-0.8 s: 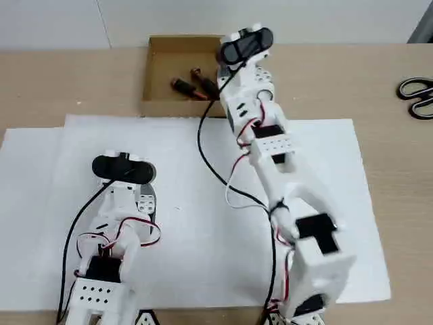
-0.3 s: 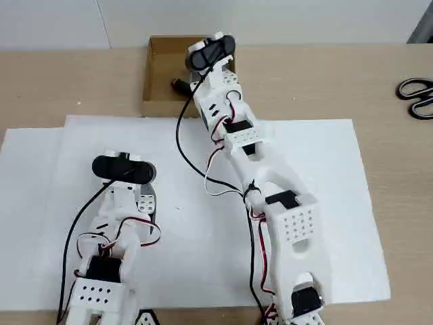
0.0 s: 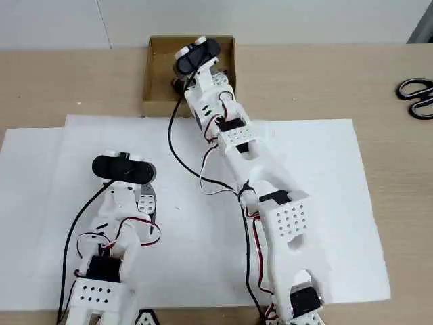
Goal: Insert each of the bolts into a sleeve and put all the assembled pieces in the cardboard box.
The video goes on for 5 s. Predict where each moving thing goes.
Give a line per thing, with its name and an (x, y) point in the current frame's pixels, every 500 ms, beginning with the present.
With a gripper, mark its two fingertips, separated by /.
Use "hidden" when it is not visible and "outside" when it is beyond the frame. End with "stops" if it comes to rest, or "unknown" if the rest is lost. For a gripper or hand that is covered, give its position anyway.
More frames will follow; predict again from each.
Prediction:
copper bolt in black sleeve: (189, 85) (182, 81) (179, 85) stops
right gripper: (184, 77)/(194, 73) (185, 73)/(217, 57) (202, 62)/(228, 51) (242, 77)/(267, 71) (283, 99)/(308, 96) (289, 139)/(313, 137) (286, 172)/(304, 171) (286, 183)/(298, 183) (286, 193)/(294, 193) (286, 198)/(293, 198) (286, 198)/(293, 198)

